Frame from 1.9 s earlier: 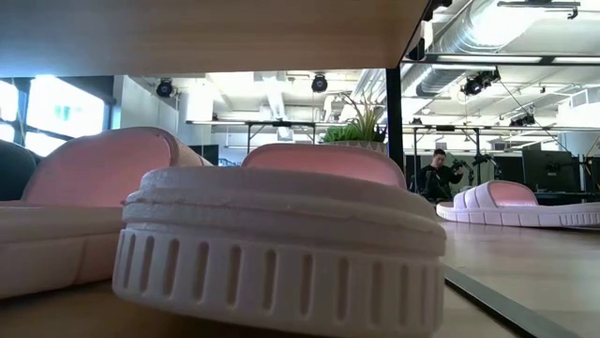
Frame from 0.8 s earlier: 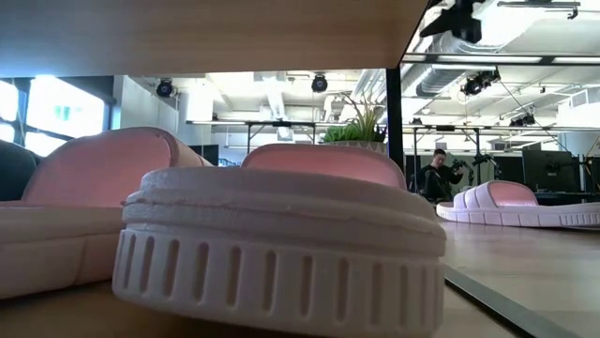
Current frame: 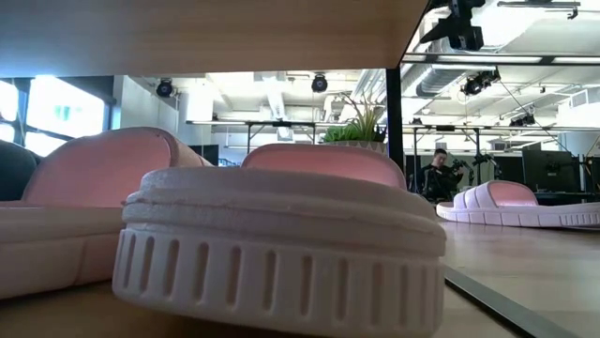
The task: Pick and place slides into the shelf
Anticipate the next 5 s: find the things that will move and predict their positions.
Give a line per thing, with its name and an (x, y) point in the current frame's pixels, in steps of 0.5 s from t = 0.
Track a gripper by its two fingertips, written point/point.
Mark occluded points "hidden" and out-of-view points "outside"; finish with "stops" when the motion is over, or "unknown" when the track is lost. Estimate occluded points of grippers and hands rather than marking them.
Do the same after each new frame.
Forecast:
right gripper: (419, 40)/(423, 43) (448, 32)/(455, 34) (452, 33)/(458, 36) (455, 35)/(462, 37) (457, 36)/(464, 38) (457, 36)/(464, 38) (456, 41)/(461, 43) (453, 45)/(459, 47) (451, 48)/(456, 50) (450, 51)/(455, 53) (449, 54)/(455, 55)

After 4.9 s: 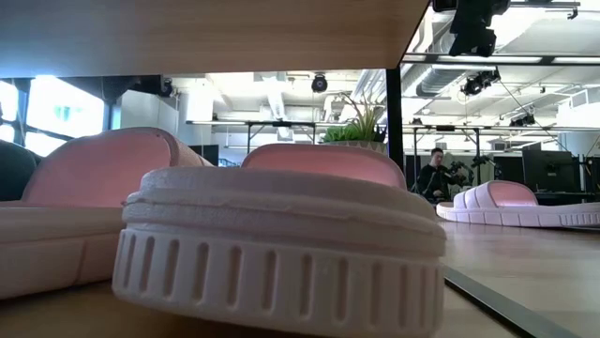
left gripper: (107, 103)/(112, 103) (128, 100)/(138, 101) (150, 100)/(161, 101) (171, 110)/(178, 109) (186, 109)/(192, 109) (177, 109)/(182, 108) (153, 104)/(159, 104) (135, 100)/(140, 100) (145, 102)/(151, 102) (172, 108)/(178, 108) (206, 91)/(221, 87)
right gripper: (449, 54)/(455, 55) (449, 54)/(455, 55) (448, 54)/(453, 56) (442, 55)/(447, 57) (441, 58)/(447, 60) (441, 60)/(446, 62) (441, 60)/(446, 62) (441, 60)/(446, 62) (454, 67)/(459, 69) (475, 80)/(481, 81) (490, 146)/(496, 147)

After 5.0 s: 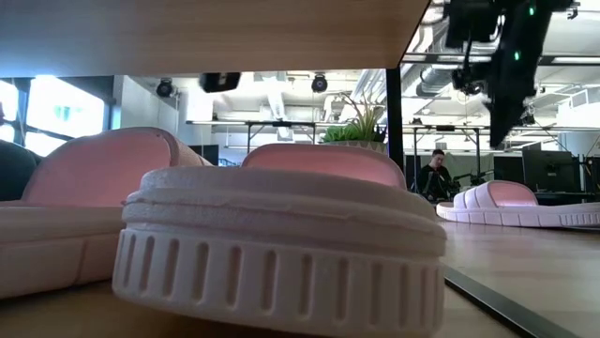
pink slide sandal: (518, 207) (518, 207) (518, 207) (518, 207) (520, 206) (522, 187) (512, 113) (469, 23) hidden (412, 5) (410, 8)
left gripper: (206, 91)/(221, 87) (216, 92)/(227, 89) (225, 93)/(232, 90) (226, 93)/(233, 90) (226, 93)/(233, 91) (227, 92)/(234, 90) (232, 87)/(240, 85) outside outside outside outside
right gripper: (490, 146)/(496, 147) (490, 151)/(497, 153) (490, 155)/(499, 158) (490, 169)/(503, 180) (487, 182)/(499, 194) (481, 168)/(491, 178) (477, 113)/(484, 119) outside outside outside outside

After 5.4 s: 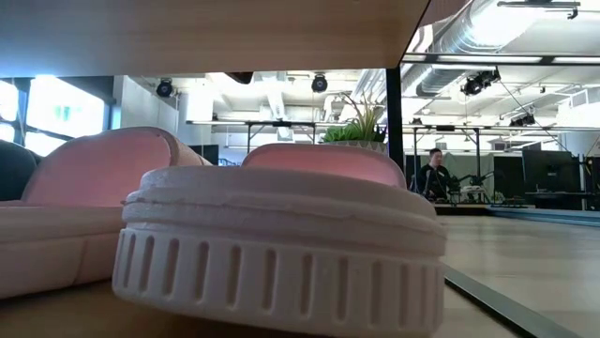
pink slide sandal: (403, 8) (394, 9) hidden hidden hidden hidden hidden hidden hidden (178, 58) (176, 58)

